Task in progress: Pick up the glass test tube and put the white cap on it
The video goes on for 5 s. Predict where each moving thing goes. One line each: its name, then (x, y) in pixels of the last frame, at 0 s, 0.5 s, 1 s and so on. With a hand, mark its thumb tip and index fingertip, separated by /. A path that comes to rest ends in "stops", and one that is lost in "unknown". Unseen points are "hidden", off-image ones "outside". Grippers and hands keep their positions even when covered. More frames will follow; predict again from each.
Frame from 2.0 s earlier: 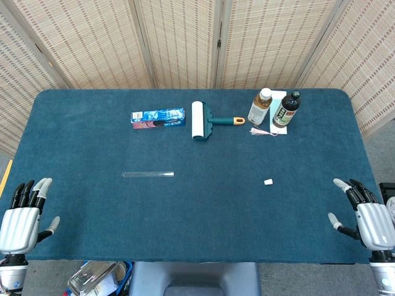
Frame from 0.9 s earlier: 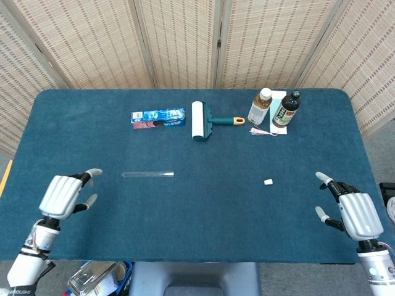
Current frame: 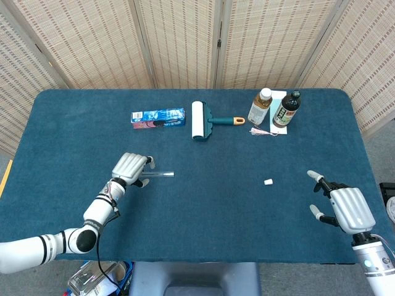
glass test tube: (148, 175) (148, 175) (148, 175) (148, 175) (148, 175) (147, 173) (138, 171) (131, 176) (127, 182) (128, 187) (128, 188)
left robot hand: (147, 181)/(152, 166) (148, 179)/(151, 168) (151, 178)/(153, 169) (152, 178)/(154, 170) (152, 178)/(154, 171) (151, 176)/(152, 168) (143, 176)/(144, 168) (136, 181)/(138, 172) (132, 187)/(133, 178) (133, 191)/(134, 183) (133, 193)/(135, 185)
right robot hand: (312, 206)/(309, 172) (314, 207)/(311, 172) (315, 206)/(312, 172) (316, 206)/(314, 172) (317, 206)/(315, 172) (320, 204)/(319, 170) (328, 202)/(314, 171) (314, 197)/(302, 180) (291, 191)/(282, 178) (280, 190)/(272, 179) (278, 192)/(269, 180)

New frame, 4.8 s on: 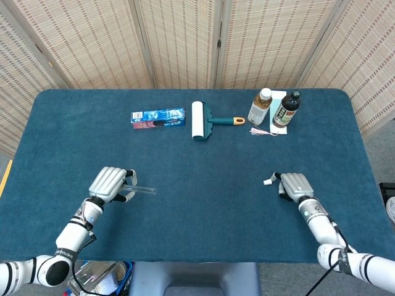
glass test tube: (128, 187) (127, 189) (128, 190) (129, 190) (129, 192) (129, 193) (128, 193) (127, 193) (127, 190) (131, 183) (151, 174)
small white cap: (267, 182) (262, 183) (260, 184) (260, 184) (260, 184) (260, 184) (260, 184) (260, 184) (259, 182) (255, 177) (236, 166)
left robot hand: (134, 192)/(135, 184) (133, 194)/(134, 185) (133, 195)/(134, 186) (134, 195)/(136, 187) (135, 196)/(136, 188) (134, 197)/(135, 189) (134, 197)/(135, 189) (133, 197)/(134, 189) (133, 195)/(134, 186) (137, 187)/(138, 179) (158, 177)/(158, 168)
right robot hand: (280, 191)/(272, 179) (275, 193)/(264, 181) (276, 191)/(266, 176) (274, 188)/(266, 170) (269, 192)/(264, 173) (266, 193)/(262, 178) (263, 190)/(260, 179) (261, 188)/(260, 179) (260, 186)/(259, 178) (256, 181)/(254, 172) (239, 170)/(236, 160)

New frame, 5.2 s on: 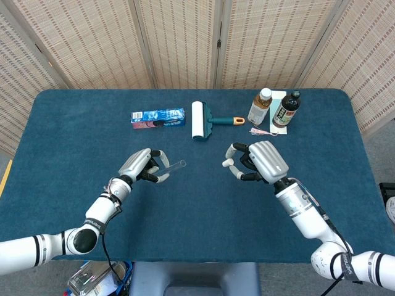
glass test tube: (160, 173) (171, 173) (176, 173) (179, 174) (181, 175) (182, 176) (182, 176) (181, 175) (177, 175) (159, 176) (162, 181)
small white cap: (228, 163) (215, 163) (209, 162) (206, 162) (204, 163) (202, 163) (201, 163) (202, 164) (201, 166) (187, 177) (189, 187)
left robot hand: (168, 175)/(168, 166) (178, 176)/(178, 168) (181, 176)/(181, 168) (185, 177)/(184, 169) (187, 177)/(187, 169) (189, 178)/(188, 169) (188, 178)/(188, 170) (188, 177)/(186, 169) (184, 178)/(183, 170) (165, 180)/(166, 172) (167, 186)/(169, 178)
right robot hand: (231, 167)/(228, 157) (219, 168)/(215, 158) (212, 166)/(208, 156) (209, 166)/(205, 157) (207, 167)/(203, 157) (205, 167)/(202, 158) (204, 168)/(201, 158) (206, 168)/(202, 159) (207, 178)/(204, 159) (233, 170)/(233, 151) (250, 168)/(251, 150)

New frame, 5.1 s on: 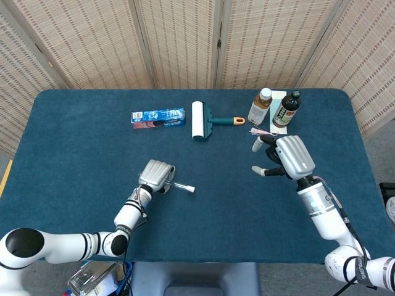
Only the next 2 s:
left robot hand: (168, 187)/(171, 179) (169, 189)/(172, 181) (167, 186)/(173, 174) (120, 165)/(125, 150) (69, 186)/(71, 169)
right robot hand: (253, 168)/(254, 150) (258, 166)/(259, 149) (264, 165)/(267, 147) (307, 167)/(304, 162) (331, 187)/(327, 178)

